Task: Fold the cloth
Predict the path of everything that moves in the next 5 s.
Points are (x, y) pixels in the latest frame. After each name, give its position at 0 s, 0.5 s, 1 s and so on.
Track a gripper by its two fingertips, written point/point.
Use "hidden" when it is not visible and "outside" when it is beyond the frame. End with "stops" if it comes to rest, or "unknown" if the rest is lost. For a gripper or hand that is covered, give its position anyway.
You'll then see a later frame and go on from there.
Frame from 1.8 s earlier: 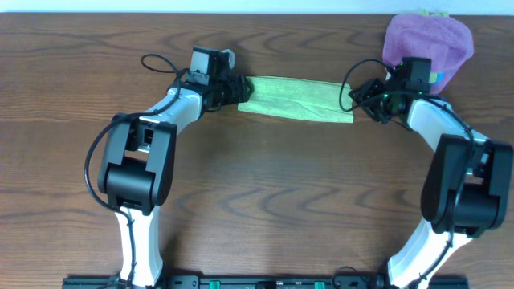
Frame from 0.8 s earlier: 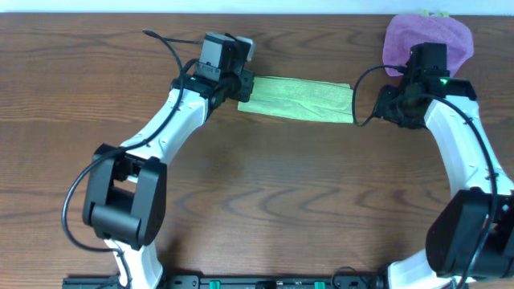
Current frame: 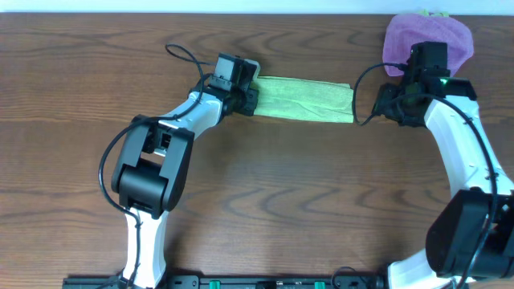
green cloth: (296, 100) (288, 100) (275, 100) (275, 100) (275, 99) (274, 98) (273, 96) (267, 95) (259, 95) (256, 95) (250, 96)
robot's left gripper: (251, 98)/(252, 98) (242, 101)/(242, 102) (230, 100)/(230, 101) (230, 100)/(230, 101) (230, 100)/(230, 100) (230, 100)/(230, 100) (230, 100)/(231, 100) (230, 100)/(231, 100) (230, 99)/(231, 99) (224, 63)/(225, 63) (166, 73)/(167, 73)
robot's right gripper: (376, 105)/(396, 113) (378, 106)/(398, 113) (346, 102)/(372, 112) (323, 103)/(339, 114) (314, 97)/(329, 106) (316, 99)/(323, 103) (316, 95)/(316, 95) (304, 78)/(304, 78) (278, 87)/(278, 87) (280, 89)/(280, 89) (255, 90)/(255, 90)

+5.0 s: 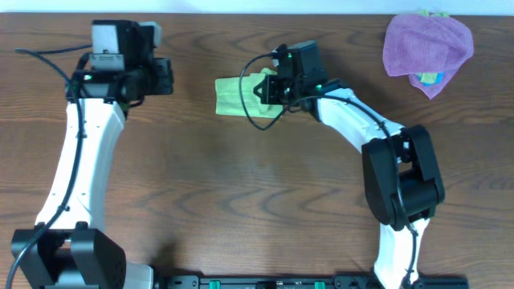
robot's left gripper: (166, 73)/(167, 73) (167, 72)/(168, 72) (167, 71)/(168, 71) (167, 71)/(168, 71) (160, 68)/(161, 68) (176, 86)/(177, 86) (200, 96)/(208, 97) (210, 104)/(223, 103) (226, 101)/(240, 101) (220, 95)/(235, 95) (222, 94)/(236, 92)
robot's right gripper: (255, 90)/(255, 90) (251, 85)/(251, 85) (244, 90)/(244, 90) (231, 86)/(242, 85) (221, 87)/(242, 87) (261, 96)/(281, 99) (292, 85)/(320, 83) (293, 93)/(323, 89) (295, 92)/(325, 89) stops

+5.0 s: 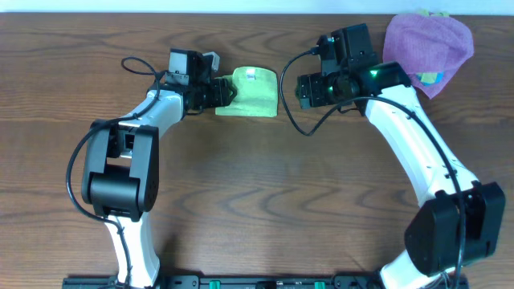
green cloth: (247, 93) (247, 93) (248, 93) (248, 93) (247, 91) (240, 89) (242, 90) (240, 89) (238, 90) stops
robot's left gripper: (222, 94)/(236, 92) (224, 93)/(238, 91) (233, 97)/(237, 96) (236, 91)/(237, 91) (230, 91)/(230, 91) (223, 90)/(224, 90) (226, 89)/(226, 89) (222, 88)/(223, 88) (215, 95)/(216, 95) (198, 98)/(228, 93) (195, 87)/(196, 87)
robot's right gripper: (297, 93)/(327, 89) (297, 93)/(327, 89) (297, 93)/(327, 89) (298, 93)/(328, 88) (299, 93)/(329, 88) (299, 93)/(329, 88) (299, 93)/(329, 88) (299, 94)/(329, 90) (299, 95)/(329, 91) (288, 86)/(320, 80) (265, 88)/(265, 88)

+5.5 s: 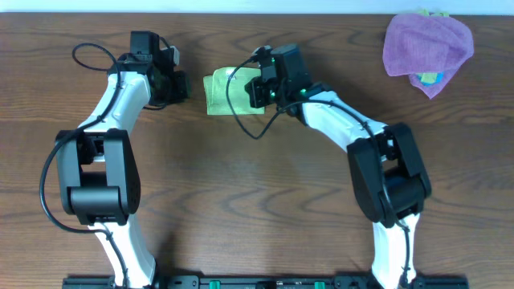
green cloth: (235, 92) (235, 92) (234, 92) (234, 92) (234, 92) (235, 94) (237, 97) (240, 101) stops
robot's left gripper: (186, 93)/(187, 93) (186, 94)/(187, 94) (186, 97)/(187, 97) (187, 96)/(187, 96) (187, 95)/(187, 95) (186, 95)/(187, 95) (187, 102)/(188, 102) (187, 98)/(188, 97) (187, 96)/(188, 96) (191, 97)/(198, 95) (204, 116)/(219, 110)
robot's right gripper: (245, 89)/(245, 89) (240, 102)/(240, 102) (234, 101)/(234, 101) (234, 78)/(234, 78) (230, 83)/(230, 83) (235, 97)/(235, 97) (240, 102)/(240, 102) (241, 108)/(241, 108) (240, 98)/(240, 98) (273, 84)/(282, 81) (356, 114)/(409, 101)

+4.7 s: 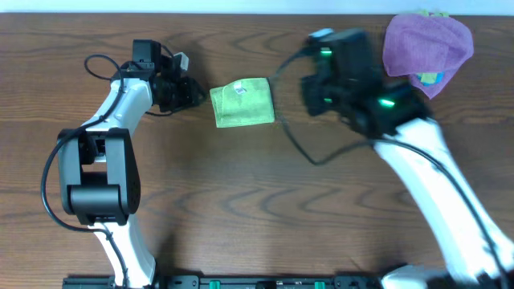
green cloth: (243, 103) (243, 103) (243, 103) (245, 103) (253, 103) (260, 104) (267, 104) (267, 105) (267, 105) (266, 106) (264, 108)
robot's left gripper: (198, 101)/(209, 98) (202, 120)/(217, 113) (202, 110)/(224, 104) (220, 100)/(238, 96) (242, 99)/(257, 98) (243, 100)/(257, 98) (243, 101)/(257, 99) (243, 103)/(257, 100) (243, 106)/(258, 102) (244, 108)/(258, 104) (246, 111)/(254, 108)
robot's right gripper: (311, 87)/(330, 80) (377, 128)/(434, 116) (381, 131)/(439, 120) (381, 129)/(439, 117) (381, 128)/(439, 118) (376, 132)/(428, 124) (334, 128)/(334, 128) (309, 111)/(309, 111) (302, 111)/(302, 111) (300, 110)/(300, 110) (287, 115)/(287, 115)

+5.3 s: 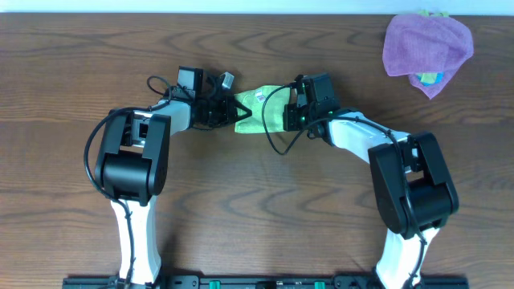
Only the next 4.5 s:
green cloth: (263, 109) (246, 95) (218, 57) (178, 46) (152, 40) (130, 35) (121, 35) (116, 37) stops
robot's left gripper: (250, 115)/(251, 115) (233, 99)/(234, 98) (209, 51)/(210, 51) (167, 45)/(167, 45) (124, 31)/(125, 31) (114, 35)/(114, 35) (95, 35)/(111, 35) (79, 33)/(106, 29) (109, 10)/(109, 10) (125, 17)/(126, 17)
robot's right gripper: (286, 115)/(286, 115) (290, 114)/(290, 114) (297, 107)/(297, 107) (300, 108)/(300, 108) (302, 108)/(302, 108) (306, 107)/(306, 107) (308, 100)/(308, 100) stops

